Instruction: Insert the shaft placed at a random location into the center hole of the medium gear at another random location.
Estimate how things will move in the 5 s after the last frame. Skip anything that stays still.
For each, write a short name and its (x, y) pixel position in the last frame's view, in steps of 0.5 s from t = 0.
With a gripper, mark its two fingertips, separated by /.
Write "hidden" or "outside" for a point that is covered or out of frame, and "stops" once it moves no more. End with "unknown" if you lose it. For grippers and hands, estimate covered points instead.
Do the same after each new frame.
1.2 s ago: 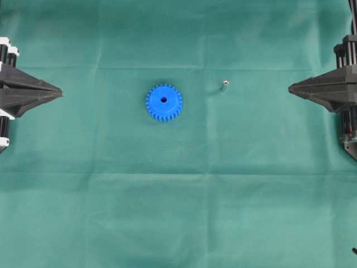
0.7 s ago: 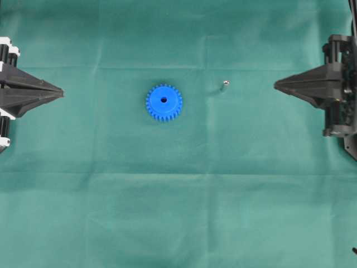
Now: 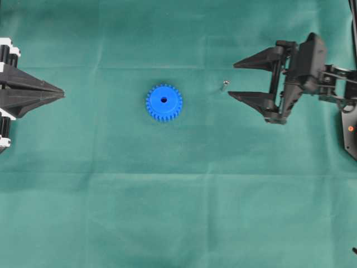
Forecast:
small metal shaft: (225, 85) (225, 85) (225, 85) (225, 85) (228, 75) (228, 75) (203, 82) (181, 87) (163, 91) (163, 95) (164, 98)
right gripper: (233, 65)/(228, 93) (224, 69)/(216, 94) (222, 72)/(216, 92) (220, 79)/(218, 86) (221, 69)/(219, 76) (221, 69)/(220, 76) (196, 77)/(195, 84) (174, 82)/(173, 89) (156, 86)/(155, 94) (156, 89)/(155, 97) (158, 93)/(156, 101)

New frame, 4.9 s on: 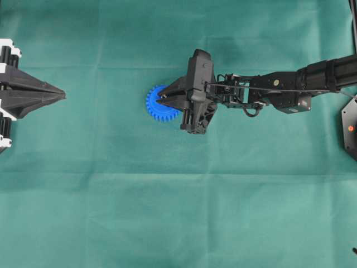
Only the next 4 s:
right gripper: (158, 93)/(156, 100) (157, 94)/(156, 101) (158, 88)/(155, 109) (157, 80)/(153, 108) (158, 75)/(153, 103) (175, 76)/(171, 105) (219, 77)/(216, 108) (249, 77)/(246, 109) (253, 76)/(250, 108)

